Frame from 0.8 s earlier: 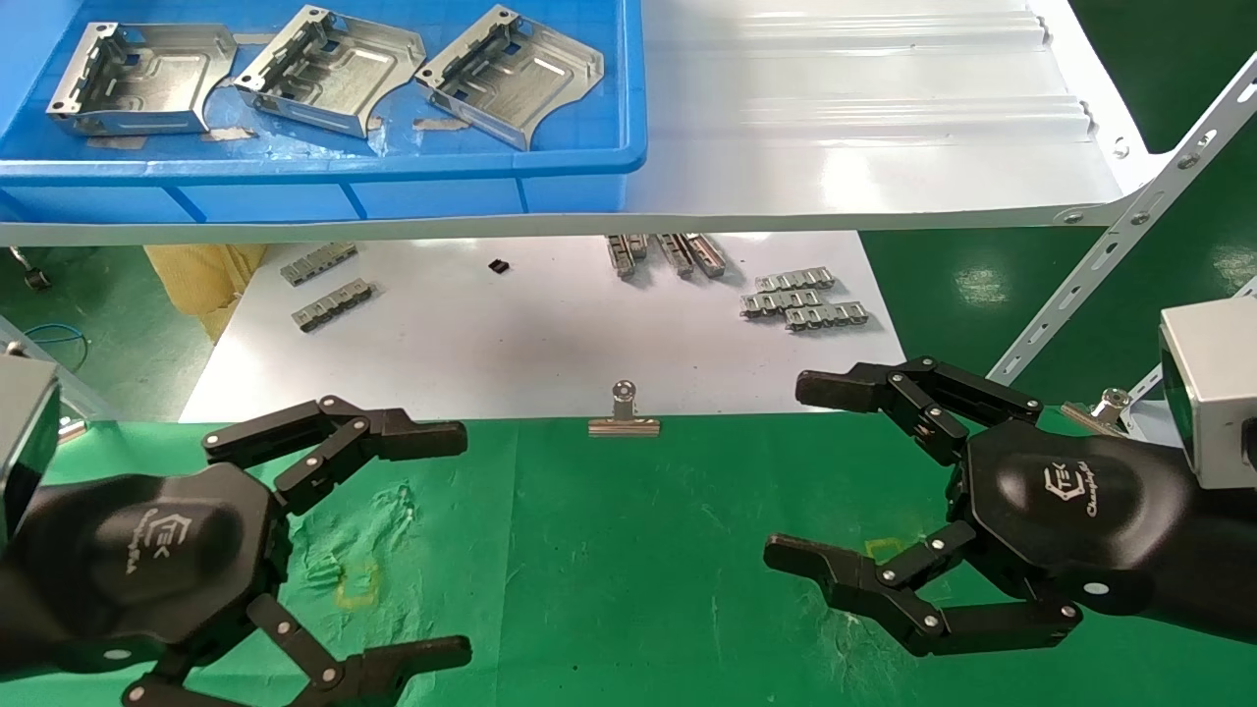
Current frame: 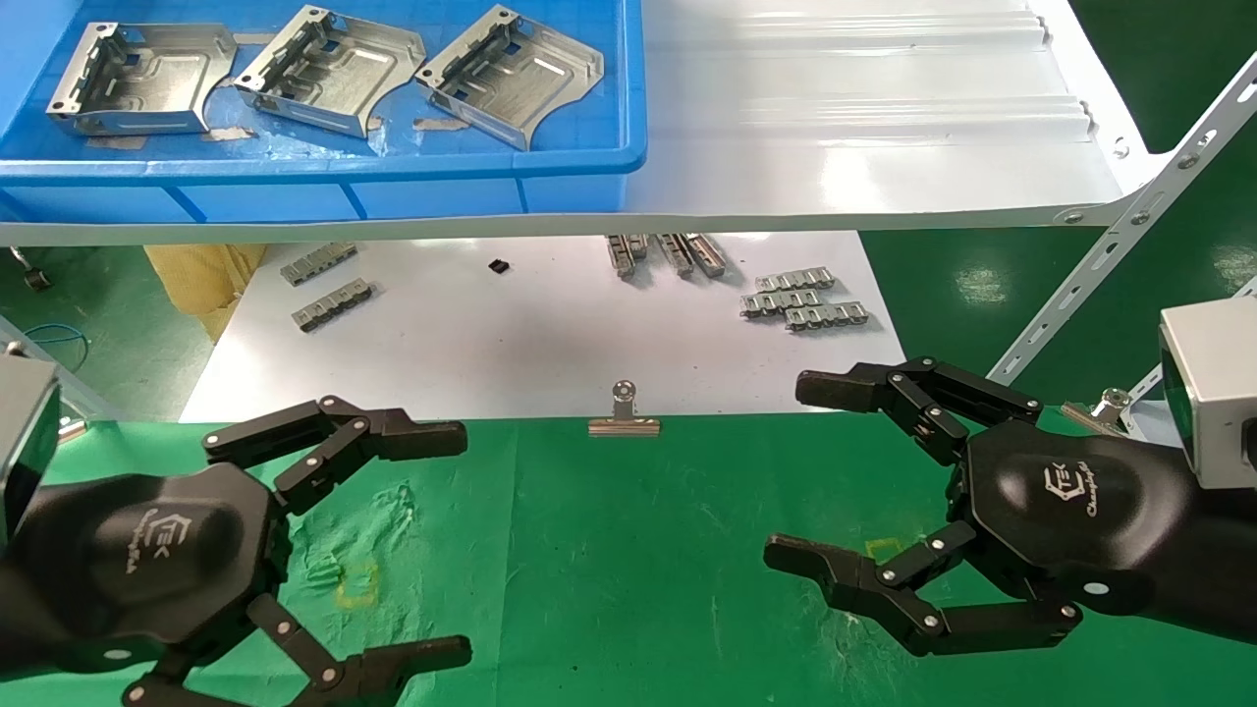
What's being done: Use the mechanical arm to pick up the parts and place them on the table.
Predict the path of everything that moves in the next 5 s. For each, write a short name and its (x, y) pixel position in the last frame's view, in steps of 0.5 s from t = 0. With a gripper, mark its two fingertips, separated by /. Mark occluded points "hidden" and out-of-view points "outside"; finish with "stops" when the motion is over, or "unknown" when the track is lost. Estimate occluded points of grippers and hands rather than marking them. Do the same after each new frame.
silver metal bracket: (141, 79) (141, 79) (141, 79) (141, 79) (141, 79) (141, 79) (141, 79) (146, 80) (152, 69) (145, 14) (245, 16)
robot's left gripper: (472, 644)/(469, 465) (478, 433)/(447, 305) (427, 133)/(363, 64) (322, 25)/outside (225, 30)/outside (169, 48)/(79, 23) (160, 77)/(73, 59) (161, 96)/(98, 83) (143, 87)/(115, 81) outside outside
robot's right gripper: (871, 526)/(879, 387) (865, 518)/(874, 391) (850, 493)/(858, 405) (841, 460)/(844, 430) (841, 448)/(842, 440) stops

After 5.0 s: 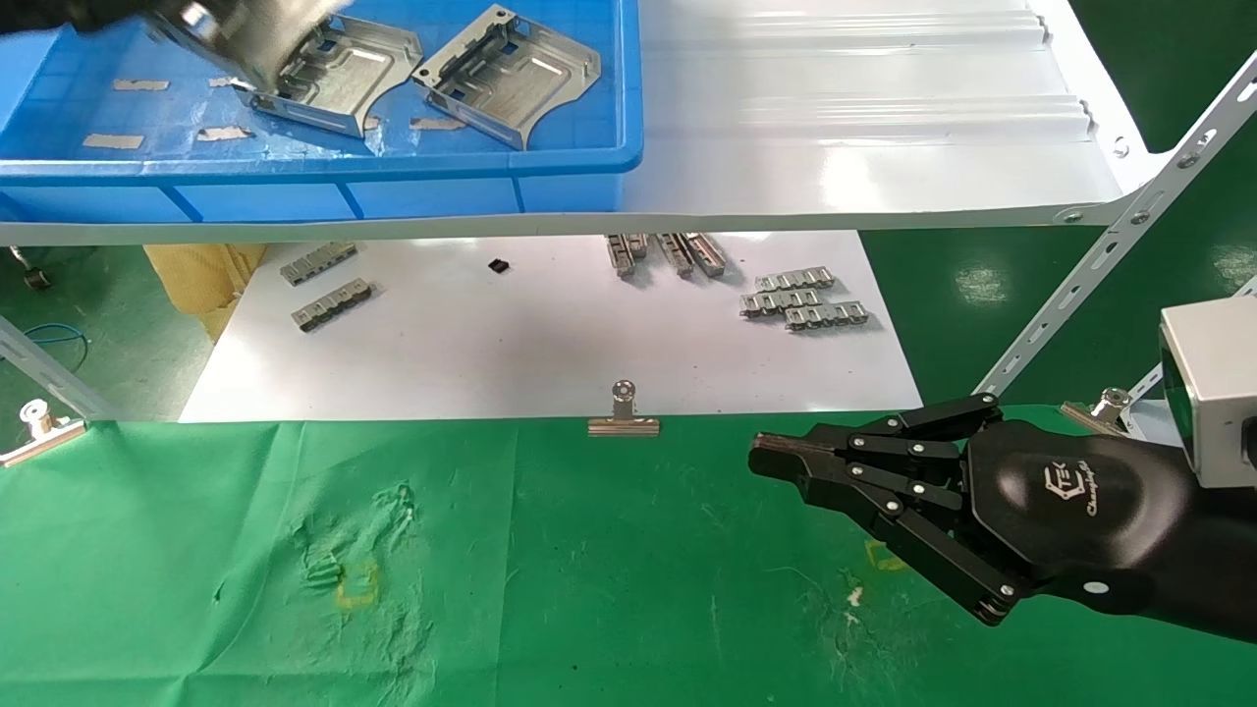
silver metal bracket: (245, 16) (280, 232) (314, 448) (341, 620) stops
robot's left gripper: outside (399, 251)/(395, 233) (397, 512)/(398, 495) (367, 571)/(369, 556) (360, 579)/(362, 565) (362, 579)/(364, 557) (403, 549)/(404, 491) (428, 570)/(426, 462) (451, 593)/(446, 457) (469, 614)/(463, 461) (473, 642)/(469, 467)
robot's right gripper: (841, 448)/(842, 441) (841, 448)/(842, 441) (841, 448)/(842, 441) (841, 448)/(842, 441) (841, 448)/(842, 441) (841, 448)/(842, 441) (841, 448)/(842, 441) (841, 452)/(842, 437) (844, 475)/(850, 417) (858, 508)/(867, 396) (870, 524)/(878, 388)

